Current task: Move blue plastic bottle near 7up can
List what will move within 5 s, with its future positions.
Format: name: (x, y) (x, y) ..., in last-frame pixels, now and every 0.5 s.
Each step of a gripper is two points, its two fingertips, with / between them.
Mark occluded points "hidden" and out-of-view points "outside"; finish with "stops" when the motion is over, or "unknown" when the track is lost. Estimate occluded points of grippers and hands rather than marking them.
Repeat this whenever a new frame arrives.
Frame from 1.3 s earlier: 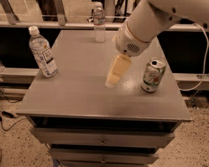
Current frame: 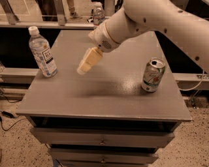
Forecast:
plastic bottle with blue and white label: (43, 53) (43, 53) (43, 53) (43, 53) (44, 52) (51, 47) (79, 40) (106, 41) (127, 43) (143, 46) (154, 49)
robot gripper: (80, 72)/(85, 60) (60, 65)/(66, 54) (40, 59)/(47, 48) (32, 57)/(39, 46) (32, 55)/(37, 46) (41, 49)/(44, 43) (70, 42)/(73, 36) (97, 43)/(99, 37) (119, 45)/(121, 38) (134, 47)/(136, 39) (146, 49)/(148, 41)

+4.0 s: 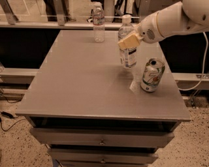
plastic bottle with blue and white label: (127, 43) (143, 46) (154, 49) (164, 52) (171, 55) (173, 57) (171, 59) (165, 61) (163, 61) stops
7up can: (153, 75) (153, 75) (153, 75) (153, 75) (153, 75) (153, 75) (153, 75) (149, 77) stops
robot gripper: (119, 45)/(121, 38) (134, 47)/(136, 39) (146, 49)/(148, 41) (155, 52)/(157, 43) (162, 55)/(165, 46) (165, 58)/(169, 49) (164, 61)/(167, 50) (159, 63)/(160, 51) (158, 64)/(158, 51) stops

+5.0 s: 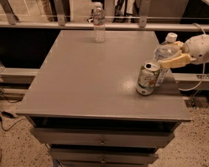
plastic bottle with blue and white label: (163, 61) (163, 61) (159, 59) (147, 60) (124, 59) (123, 55) (124, 55) (126, 56) stops
7up can: (148, 78) (148, 78) (148, 79) (148, 80) (144, 76) (140, 71) (145, 70) (153, 69) (157, 69) (160, 69) (161, 69)
robot gripper: (158, 64)/(158, 51) (158, 64)/(158, 51) (157, 61)/(152, 41) (158, 62)/(146, 28) (150, 60)/(143, 38) (147, 56)/(145, 48) (146, 56)/(145, 53) (146, 60)/(145, 56) (152, 64)/(151, 59) (160, 70)/(158, 61) (167, 72)/(166, 65)

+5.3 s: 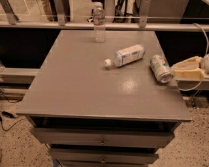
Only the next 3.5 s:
7up can: (162, 69) (162, 69) (162, 69) (152, 69) (143, 69) (138, 69) stops
robot gripper: (171, 73)/(170, 69) (176, 72)/(175, 69) (178, 74)/(178, 70) (168, 73)/(168, 69) (164, 72)/(164, 69) (168, 73)/(168, 69) (171, 71)/(171, 69) (171, 71)/(171, 69)

